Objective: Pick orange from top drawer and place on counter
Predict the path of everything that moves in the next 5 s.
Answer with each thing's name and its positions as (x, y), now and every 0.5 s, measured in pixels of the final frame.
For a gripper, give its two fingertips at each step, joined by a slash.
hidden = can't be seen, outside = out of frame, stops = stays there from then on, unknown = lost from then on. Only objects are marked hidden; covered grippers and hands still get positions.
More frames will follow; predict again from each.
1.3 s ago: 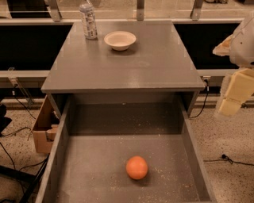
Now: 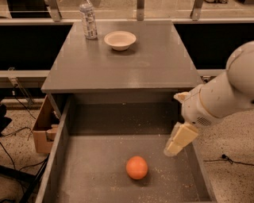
orange: (137, 168) (137, 168) (137, 168) (137, 168) (137, 167) (139, 163) (143, 152) (151, 132) (152, 99) (144, 71) (128, 50)
robot gripper: (168, 153)/(175, 96) (158, 164)/(166, 110) (149, 175)/(158, 123) (141, 182)/(150, 136) (136, 180)/(143, 147) (135, 175)/(139, 152) (139, 165)/(143, 142) (147, 145)/(151, 122) (147, 110)/(152, 91) (139, 79)/(143, 64) (121, 57)/(127, 44)

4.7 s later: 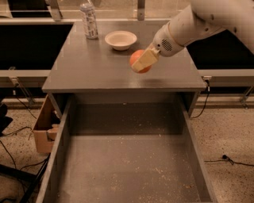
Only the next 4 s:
orange: (141, 61) (121, 44) (102, 49) (93, 62) (91, 67) stops
robot gripper: (135, 69)/(140, 56) (114, 51)/(120, 39) (95, 56)/(101, 44) (87, 68)/(93, 57) (85, 73)/(91, 61) (85, 73)/(91, 61) (83, 73)/(91, 58) (81, 72)/(91, 55) (79, 71)/(91, 51)

